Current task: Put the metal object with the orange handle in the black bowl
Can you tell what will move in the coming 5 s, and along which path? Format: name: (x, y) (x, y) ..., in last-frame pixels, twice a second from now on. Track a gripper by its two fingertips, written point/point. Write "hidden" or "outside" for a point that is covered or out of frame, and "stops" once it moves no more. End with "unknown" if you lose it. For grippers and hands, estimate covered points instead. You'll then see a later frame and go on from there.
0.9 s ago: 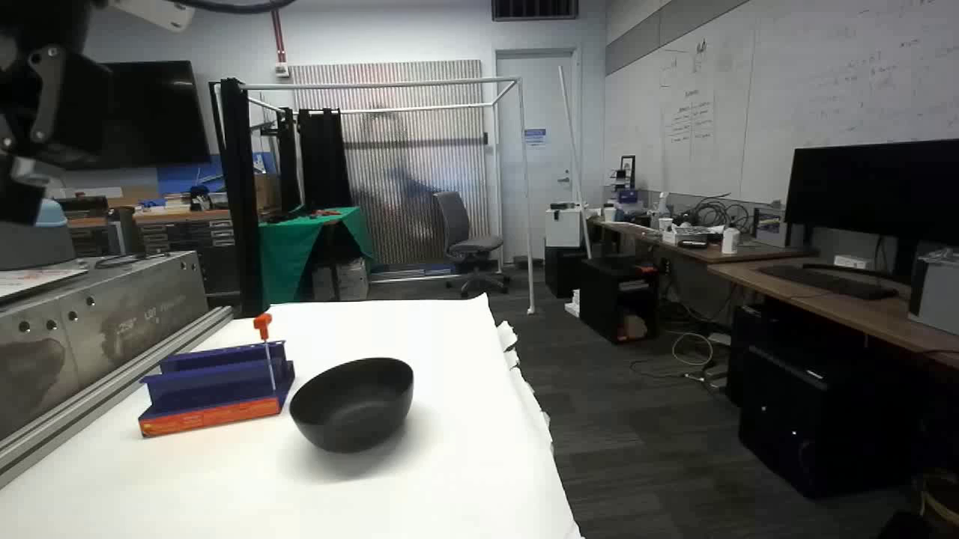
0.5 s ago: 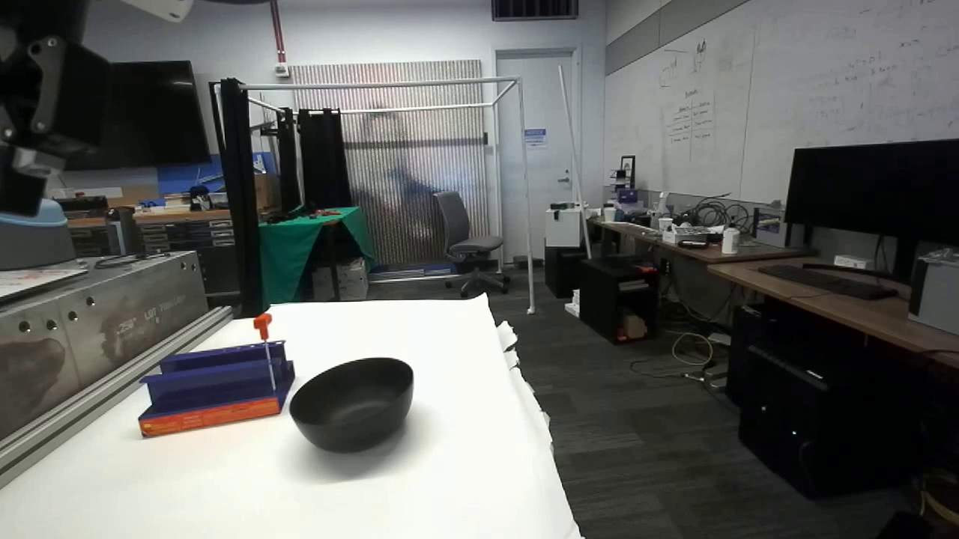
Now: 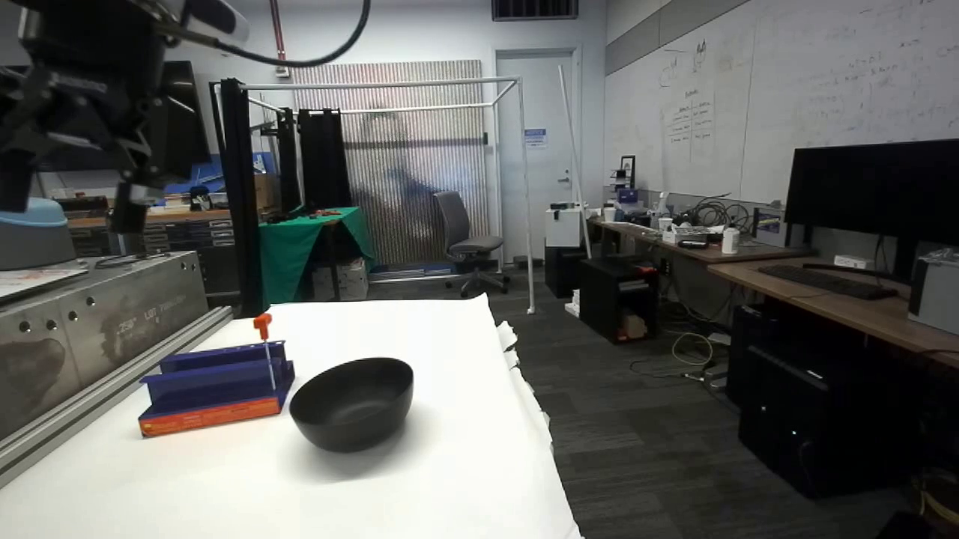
orange-handled T hex key: (267, 346) (267, 346) (267, 346) (267, 346) (269, 346) (264, 327) (262, 285) (290, 285) (320, 334) (332, 365) (341, 375)
gripper: (126, 233)/(14, 213) (237, 270)/(157, 255) (268, 294)/(204, 289) (284, 313)/(228, 314) (292, 325)/(262, 327) (283, 314)/(271, 315) (258, 236)/(246, 237) (315, 259)/(304, 262) (348, 317)/(338, 320) (352, 351)/(341, 352) (352, 356)/(323, 358)

